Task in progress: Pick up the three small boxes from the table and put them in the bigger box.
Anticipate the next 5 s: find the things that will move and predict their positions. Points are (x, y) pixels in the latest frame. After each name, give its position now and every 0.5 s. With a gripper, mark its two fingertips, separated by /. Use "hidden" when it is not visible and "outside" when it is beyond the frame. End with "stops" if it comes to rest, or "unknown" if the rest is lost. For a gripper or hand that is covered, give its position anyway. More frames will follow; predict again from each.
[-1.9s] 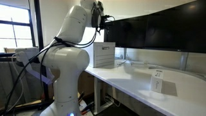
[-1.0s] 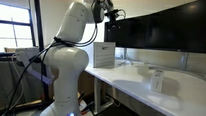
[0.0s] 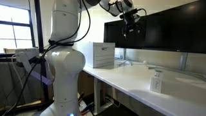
small white box: (157, 81) (157, 81) (157, 81) (157, 81) (157, 81) (157, 81) (157, 81) (157, 81) (155, 81) (154, 80) (153, 78)
gripper: (138, 35)/(128, 38) (144, 45)/(131, 47) (152, 56)/(138, 57) (160, 63)/(145, 63) (167, 70)/(151, 68) (172, 74)/(155, 72) (170, 77)/(153, 74) (166, 77)/(149, 74) (161, 80)/(145, 76) (159, 82)/(144, 79) (156, 82)/(147, 79)

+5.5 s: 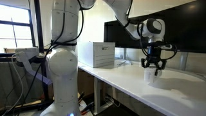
small white box: (153, 74) (143, 62) (132, 49) (124, 41) (119, 38) (115, 36) (111, 35) (107, 35) (103, 34) (102, 35) (102, 38)
gripper: (156, 76)/(147, 75) (146, 63)/(138, 62) (135, 50)/(127, 50) (127, 41)/(120, 42) (122, 38)/(115, 39) (119, 37)/(113, 38) (114, 36)/(108, 37) (110, 35)/(104, 36) (106, 34)/(101, 35) (103, 35)/(98, 36) (103, 38)/(99, 39)

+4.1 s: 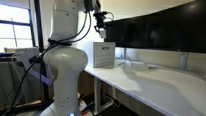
small white box: (103, 34) (102, 36) (102, 38) (103, 40) (104, 42) stops
gripper: (106, 34)/(101, 35) (102, 35)/(98, 36) (103, 38)/(99, 39) (105, 36)/(101, 38) (107, 36)/(102, 38) (110, 33)/(103, 36) (113, 28)/(105, 31) (120, 21)/(111, 25) (126, 18)/(117, 21) (131, 18)/(121, 22) (133, 20)/(122, 22)

